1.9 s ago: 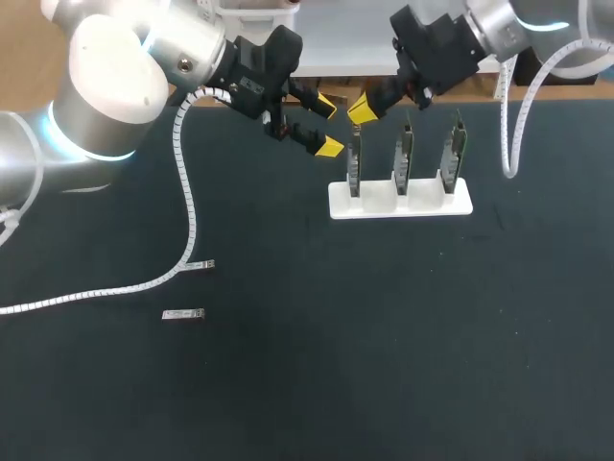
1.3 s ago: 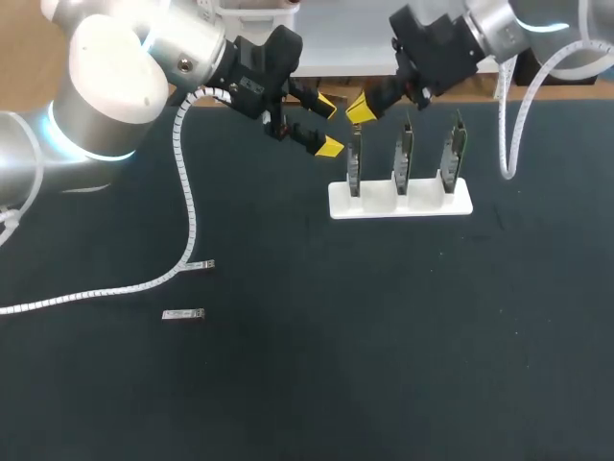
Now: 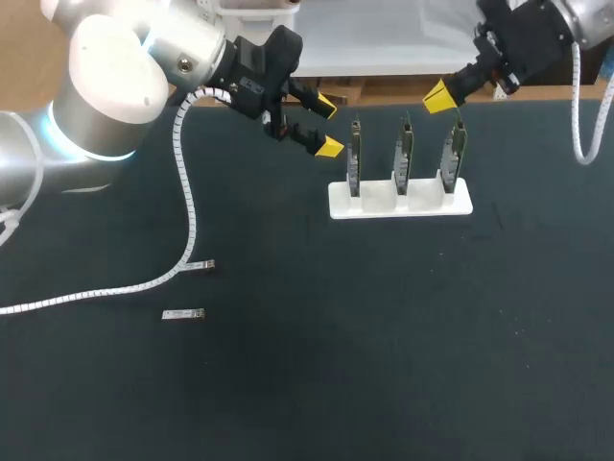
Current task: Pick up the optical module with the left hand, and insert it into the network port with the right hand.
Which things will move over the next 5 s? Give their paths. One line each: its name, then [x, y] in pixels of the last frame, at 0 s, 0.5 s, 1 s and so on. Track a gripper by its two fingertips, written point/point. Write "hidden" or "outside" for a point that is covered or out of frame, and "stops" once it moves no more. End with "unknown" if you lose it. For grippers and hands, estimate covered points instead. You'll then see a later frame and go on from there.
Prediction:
robot's left gripper: [332, 114]/[338, 149] [332, 114]/[338, 149] [332, 114]/[338, 149] [292, 104]/[293, 148] [220, 186]/[228, 227] [198, 220]/[206, 264] [182, 234]/[188, 276] [188, 228]/[194, 269] [189, 233]/[193, 275] [189, 244]/[196, 290] [181, 246]/[188, 293]
robot's right gripper: [427, 106]/[427, 106] [431, 113]/[431, 112] [434, 120]/[428, 106] [438, 128]/[425, 99] stops

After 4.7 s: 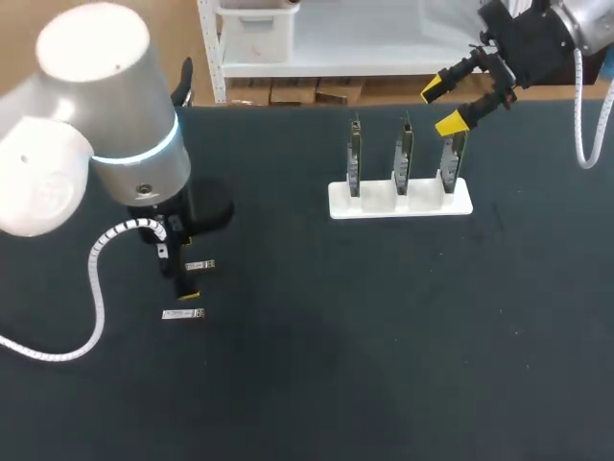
silver optical module: [195, 266] [195, 266] [195, 266] [195, 266] [195, 266] [195, 266] [201, 257] [216, 234] [233, 208] [252, 181] [278, 146]
robot's left gripper: [185, 245]/[191, 293] [183, 242]/[189, 288] [190, 246]/[194, 291] [186, 247]/[191, 291] [184, 252]/[187, 294] [185, 252]/[188, 293] [185, 267]/[186, 277] [205, 254]/[205, 260] [210, 226]/[209, 232] [224, 213]/[223, 219] [294, 126]/[294, 134]

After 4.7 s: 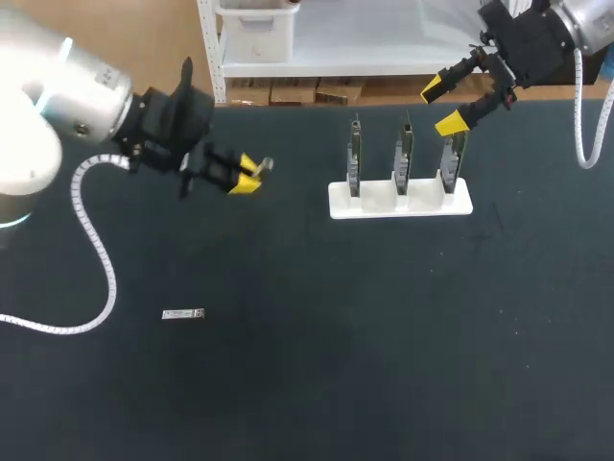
silver optical module: [260, 170] [290, 131] [319, 91] [336, 81] [353, 70] [371, 62] [393, 64] [412, 72] [414, 78] [416, 83] [418, 86]
robot's left gripper: [255, 179]/[254, 186] [311, 110]/[312, 117] [320, 101]/[320, 107] [324, 94]/[324, 100] [345, 67]/[345, 73] [373, 72]/[373, 78] [395, 76]/[395, 82] [412, 84]/[413, 90] [415, 92]/[417, 97] [416, 96]/[417, 101] [418, 101]/[420, 106]

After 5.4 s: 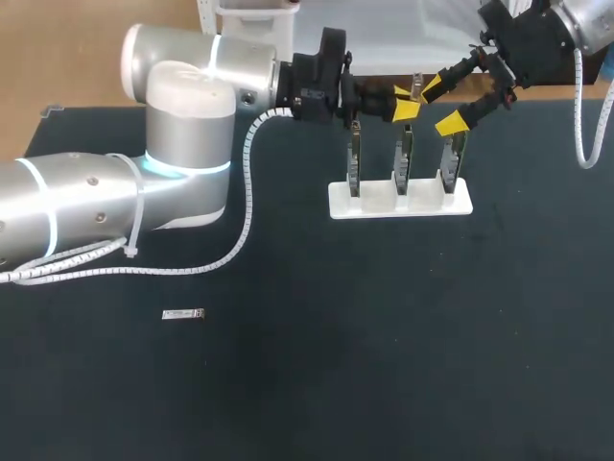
robot's left gripper: [415, 103]/[416, 108] [414, 106]/[414, 110] [414, 106]/[414, 110] [414, 106]/[414, 110] [414, 106]/[414, 110] [414, 106]/[414, 110] [414, 106]/[414, 110] [414, 106]/[414, 110] [414, 106]/[414, 110] [413, 99]/[416, 117] [407, 89]/[413, 121]
robot's right gripper: [438, 128]/[424, 99] [438, 128]/[424, 99] [441, 123]/[428, 93] [450, 88]/[438, 57] [442, 89]/[430, 61] [420, 95]/[411, 65] [414, 97]/[406, 68] [413, 98]/[404, 69] [408, 86]/[406, 78] [410, 81]/[409, 76] [413, 79]/[411, 74]

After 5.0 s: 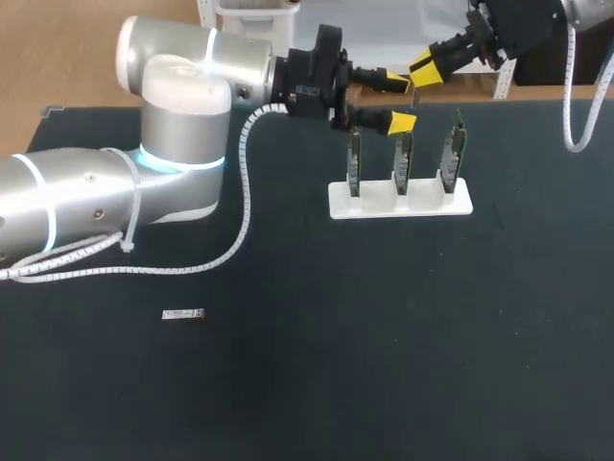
silver optical module: [417, 91] [421, 90] [422, 92] [423, 93] [422, 94] [419, 102] [413, 107] [411, 109] stops
robot's left gripper: [407, 89]/[413, 121] [386, 88]/[393, 122] [383, 99]/[391, 133] [386, 98]/[393, 132] stops
robot's right gripper: [413, 79]/[411, 74] [417, 76]/[415, 72] [421, 77]/[419, 73] [420, 79]/[419, 74] [419, 80]/[418, 75] [416, 89]/[414, 84] [411, 95]/[410, 90] [406, 96]/[405, 91] stops

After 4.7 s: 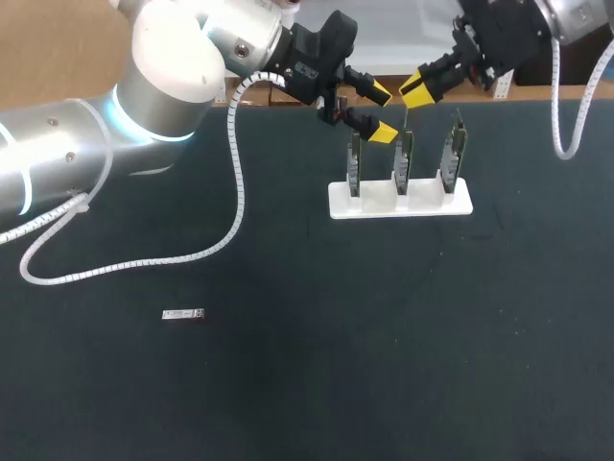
robot's right gripper: [405, 100]/[403, 95] [405, 101]/[404, 96] [405, 99]/[403, 94] [406, 102]/[404, 97] [406, 100]/[404, 95] [406, 102]/[404, 97] [406, 99]/[404, 94] [406, 102]/[404, 97] [406, 105]/[404, 100] [411, 106]/[405, 87] [432, 99]/[420, 70]

